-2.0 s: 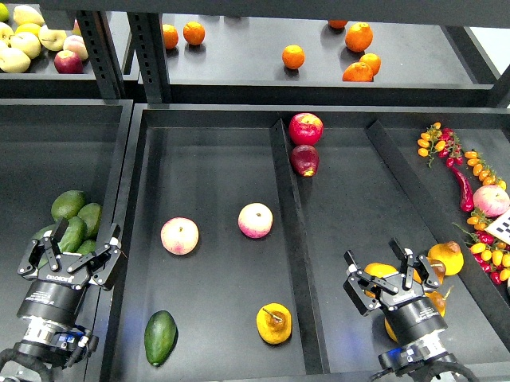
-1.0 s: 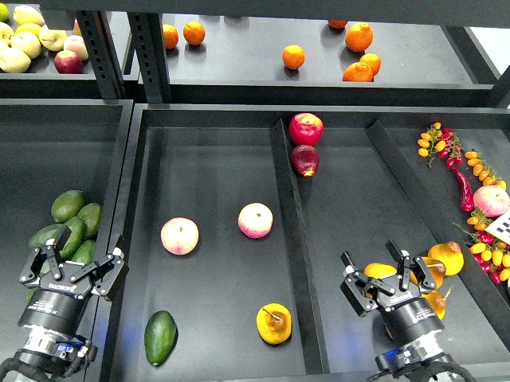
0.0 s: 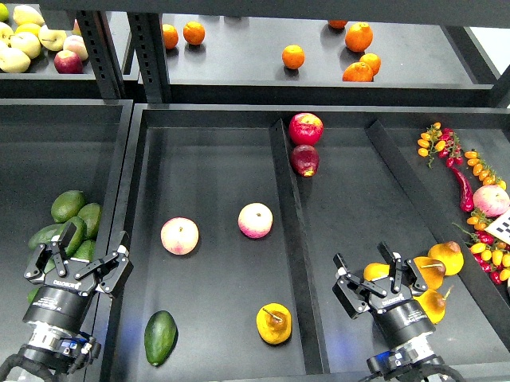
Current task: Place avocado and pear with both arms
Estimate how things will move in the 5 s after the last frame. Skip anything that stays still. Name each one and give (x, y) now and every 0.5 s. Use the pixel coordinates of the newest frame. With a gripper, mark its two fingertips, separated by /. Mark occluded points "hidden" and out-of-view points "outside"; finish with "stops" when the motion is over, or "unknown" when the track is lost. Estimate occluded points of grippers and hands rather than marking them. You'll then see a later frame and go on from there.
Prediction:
robot's left gripper: (108, 223)/(153, 244) (146, 193)/(173, 239) (171, 242)/(162, 289) (159, 251)/(125, 282) (175, 309)/(131, 320) (187, 339)/(142, 343) (185, 332)/(141, 334) (175, 326)/(131, 328) (168, 325)/(124, 327) (171, 329)/(128, 332) (168, 338)/(132, 341)
robot's right gripper: (385, 248)/(345, 256) (399, 252)/(359, 257) (405, 251)/(365, 256) (404, 243)/(364, 249) (402, 227)/(362, 231) (406, 222)/(367, 226) (405, 220)/(365, 223) stops

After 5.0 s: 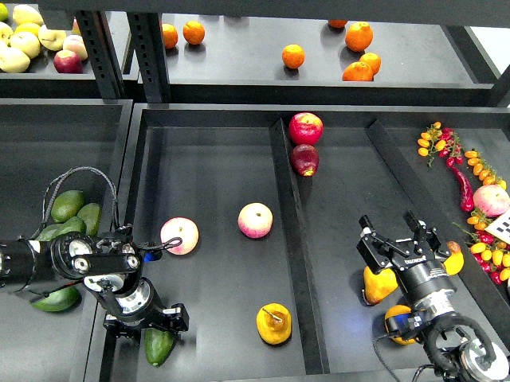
dark green avocado: (160, 337) (163, 338) (172, 323) (186, 248) (119, 209) (60, 234) (54, 268) (60, 281) (66, 289) (61, 296) (73, 289)
robot's left gripper: (168, 338)/(132, 341) (164, 340)/(148, 342) (171, 328)/(159, 330) (191, 264)/(179, 267) (127, 208)/(114, 215) (53, 215)/(41, 226) (51, 266)/(38, 277) (63, 284)/(49, 297) (71, 291)/(53, 307) (74, 288)/(42, 314) (79, 277)/(42, 307)
robot's right gripper: (403, 220)/(364, 222) (402, 220)/(363, 223) (401, 221)/(362, 223) (397, 222)/(359, 224) (396, 220)/(357, 222) (395, 220)/(357, 222) (395, 219)/(356, 221) (391, 207)/(353, 208) stops

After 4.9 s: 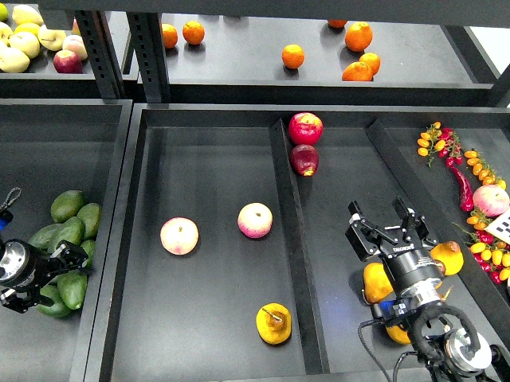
dark green avocado: (73, 287) (73, 298) stops
robot's left gripper: (79, 278)/(43, 308) (86, 246)/(53, 278) (101, 207)/(74, 242) (122, 139)/(116, 184) (164, 131)/(184, 179) (150, 155)/(187, 196) (137, 200)/(175, 237) (139, 217)/(176, 253) (141, 225)/(178, 262) (142, 226)/(178, 262) (147, 228)/(183, 265)
robot's right gripper: (391, 207)/(352, 208) (390, 208)/(351, 209) (389, 208)/(350, 210) (388, 212)/(350, 215) (388, 214)/(350, 217) (391, 216)/(352, 222) (369, 239)/(338, 270) (379, 262)/(360, 306) (363, 319)/(356, 366) (333, 306)/(323, 351) (314, 295)/(303, 338)

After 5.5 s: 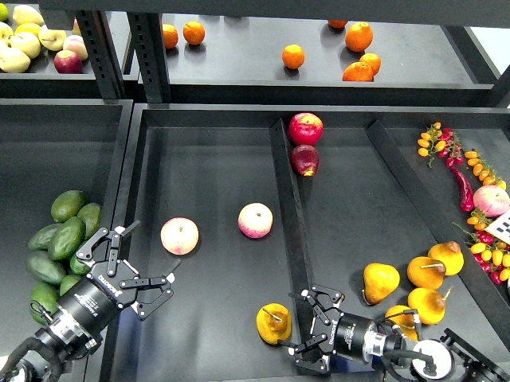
yellow pear: (274, 324) (274, 324) (274, 321) (274, 316) (287, 272) (353, 223) (364, 269) (356, 291) (352, 297) (347, 301) (351, 302)
robot's right gripper: (298, 295)/(286, 334) (288, 306)/(280, 330) (282, 312)/(278, 323) (283, 307)/(280, 313) (283, 286)/(280, 291) (355, 219)/(352, 224) (387, 249)/(383, 254) (368, 286)/(364, 291) (369, 286)/(357, 302) (376, 277)/(356, 305) (404, 216)/(370, 241)

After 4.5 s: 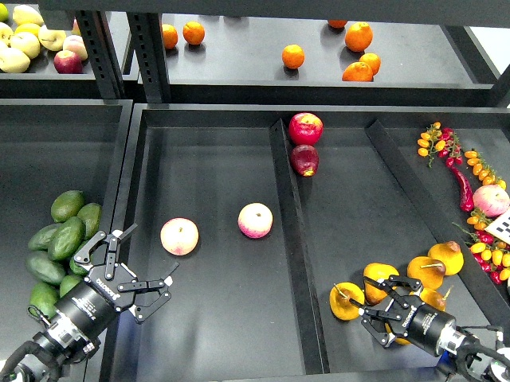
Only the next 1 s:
robot's right gripper: (376, 278)/(356, 305) (402, 218)/(369, 244) (386, 195)/(348, 205)

